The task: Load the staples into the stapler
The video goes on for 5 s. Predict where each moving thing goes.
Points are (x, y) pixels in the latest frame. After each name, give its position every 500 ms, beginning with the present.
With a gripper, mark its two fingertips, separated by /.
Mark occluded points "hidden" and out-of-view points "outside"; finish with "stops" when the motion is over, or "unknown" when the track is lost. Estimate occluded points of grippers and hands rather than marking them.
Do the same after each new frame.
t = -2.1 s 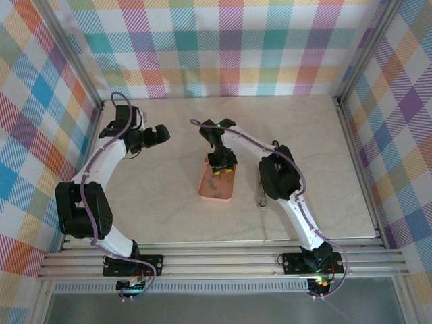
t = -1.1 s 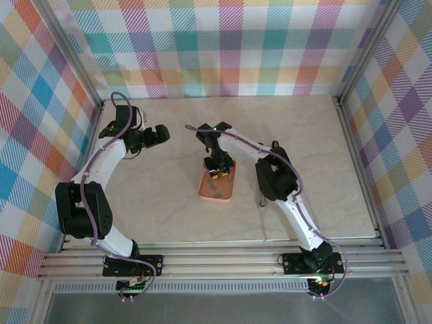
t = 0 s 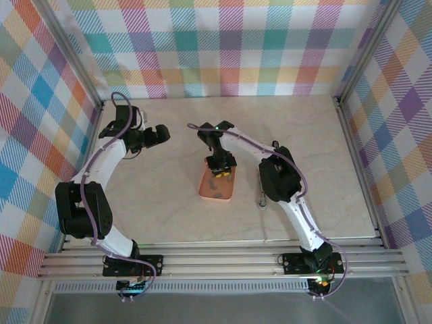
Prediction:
robot's left gripper: (145, 144)/(165, 136) (145, 144)/(165, 136) (145, 144)/(165, 136) (145, 144)/(165, 136) (145, 144)/(165, 136) (150, 141)/(171, 135) (187, 137)/(208, 137) (220, 134)/(242, 137) (222, 136)/(243, 139) (219, 137)/(241, 140) (202, 135)/(222, 137)
robot's right gripper: (220, 175)/(223, 175) (218, 178)/(221, 177) (217, 181)/(222, 180) (215, 179)/(221, 178) (217, 180)/(221, 179) (221, 175)/(224, 175) (258, 179)/(262, 178) (292, 185)/(296, 186) (292, 197)/(295, 198) (284, 197)/(287, 198) (278, 187)/(281, 188)

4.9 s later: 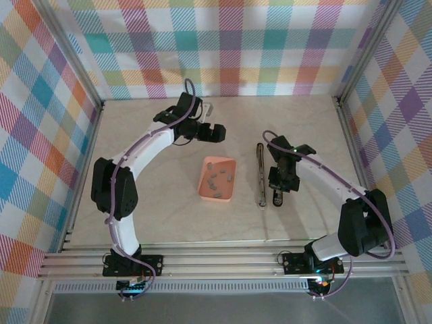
robot's left gripper: (202, 134)/(223, 136) (199, 148)/(220, 149) (201, 145)/(221, 146) (208, 141)/(229, 143) (216, 141)/(236, 144) (221, 146)/(240, 149) stops
robot's right gripper: (277, 187)/(281, 188) (280, 192)/(283, 192) (277, 190)/(280, 190) (274, 177)/(277, 178) (280, 182)/(283, 183) (279, 186)/(283, 186) (279, 191)/(283, 192) stops

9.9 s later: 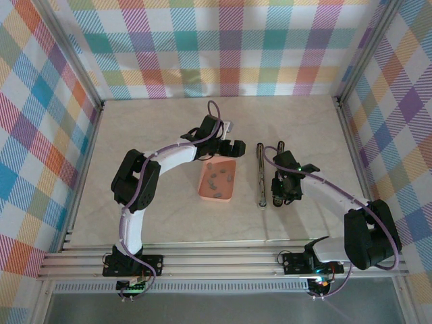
robot's left gripper: (224, 147)/(243, 150) (224, 148)/(243, 150) (225, 146)/(244, 149) (231, 139)/(249, 141) (235, 135)/(254, 137) stops
robot's right gripper: (277, 194)/(282, 194) (277, 195)/(282, 195) (277, 193)/(282, 193) (275, 174)/(280, 174) (275, 162)/(282, 163) (276, 152)/(284, 153) (277, 147)/(285, 148) (281, 147)/(292, 150) (278, 145)/(288, 148) (273, 144)/(283, 146) (273, 146)/(283, 148)

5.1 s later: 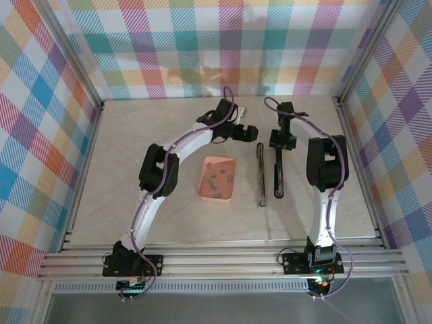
black stapler: (279, 167) (279, 170) (279, 171) (279, 171) (280, 174) (278, 179) (272, 186) (265, 192) (261, 193) (258, 194) (256, 195)
robot's left gripper: (237, 133)/(255, 136) (237, 133)/(255, 136) (236, 133)/(254, 135) (234, 134)/(252, 137) (235, 133)/(251, 136) (237, 135)/(249, 142) (236, 144)/(243, 156) (228, 150)/(233, 165) (223, 159)/(226, 174) (220, 166)/(223, 182) (222, 173)/(223, 190)
robot's right gripper: (274, 146)/(282, 148) (277, 146)/(281, 147) (277, 146)/(281, 147) (273, 146)/(277, 146) (267, 149)/(270, 148) (260, 160)/(262, 158) (251, 174)/(252, 171) (243, 183)/(243, 180) (240, 187)/(240, 183) (235, 191)/(235, 187) (233, 193)/(233, 189)

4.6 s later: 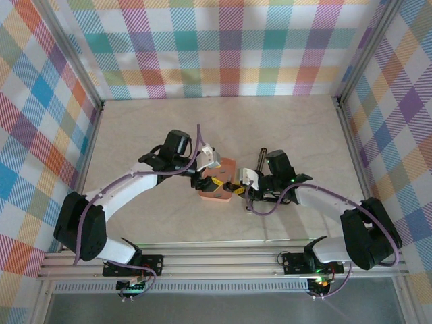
black stapler: (257, 194) (256, 195) (254, 196) (253, 196) (252, 197) (257, 196) (266, 193) (268, 191) (269, 190) (273, 188) (273, 190)
robot's left gripper: (220, 167)/(222, 184) (222, 174)/(222, 191) (222, 181)/(221, 197) (223, 184)/(223, 198) (225, 190)/(224, 196) (231, 184)/(231, 190) (247, 183)/(246, 189) (249, 180)/(249, 186) (249, 180)/(249, 186) (260, 178)/(261, 184) (254, 181)/(255, 186)
robot's right gripper: (234, 192)/(234, 188) (232, 194)/(232, 190) (231, 195)/(230, 191) (228, 197)/(227, 193) (227, 196)/(227, 191) (237, 189)/(243, 179) (275, 182)/(284, 187) (287, 188)/(295, 198) (286, 191)/(291, 198) (285, 193)/(289, 198) (291, 184)/(299, 193)

